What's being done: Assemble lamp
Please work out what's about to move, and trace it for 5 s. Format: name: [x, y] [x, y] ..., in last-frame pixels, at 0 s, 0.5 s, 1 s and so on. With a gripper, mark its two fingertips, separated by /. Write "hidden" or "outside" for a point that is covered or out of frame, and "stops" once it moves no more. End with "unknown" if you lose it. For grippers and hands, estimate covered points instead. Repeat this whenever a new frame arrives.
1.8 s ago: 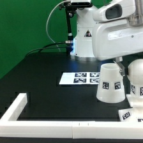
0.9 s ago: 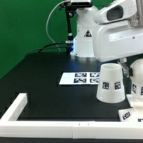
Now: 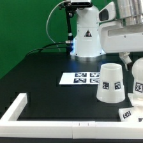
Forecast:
white lamp bulb: [142, 77] [141, 77] [139, 78] [139, 78] [139, 78] [140, 78] [141, 78] [141, 78] [141, 79] stops
gripper: [133, 70]/outside [139, 71]/outside [135, 71]/outside [131, 72]/outside [127, 76]/outside [129, 81]/outside [131, 80]/outside [133, 77]/outside [130, 77]/outside [133, 74]/outside [133, 77]/outside

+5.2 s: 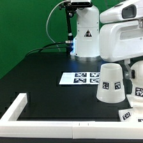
gripper: [133, 78]/outside [135, 77]/outside [129, 77]/outside [126, 76]/outside [134, 75]/outside [131, 74]/outside [126, 74]/outside [127, 75]/outside [128, 79]/outside [130, 78]/outside [128, 74]/outside

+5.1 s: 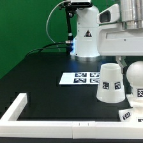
gripper: [129, 74]/outside [132, 73]/outside [138, 72]/outside [135, 70]/outside [128, 74]/outside [127, 78]/outside [127, 81]/outside [128, 79]/outside [130, 75]/outside [138, 75]/outside [139, 74]/outside

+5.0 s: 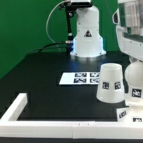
white lamp shade: [111, 84] [111, 84] [111, 84] [111, 84] [111, 84] [111, 84] [111, 84] [111, 84] [115, 84] [115, 69] [111, 42]
gripper: [139, 74]/outside [141, 57]/outside [141, 58]/outside [137, 46]/outside [136, 47]/outside [124, 62]/outside [119, 66]/[142, 69] [117, 74]/[139, 78] [123, 75]/[132, 76] [126, 71]/[127, 71] [122, 30]/[124, 30]

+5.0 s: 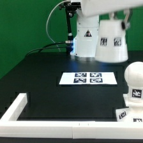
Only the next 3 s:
white lamp shade: [111, 42] [122, 40] [127, 32] [137, 47] [138, 57] [136, 76] [135, 85]
gripper: [122, 30]/[124, 30] [132, 29]/[133, 29] [136, 7]/[138, 7] outside outside outside [130, 34]/outside

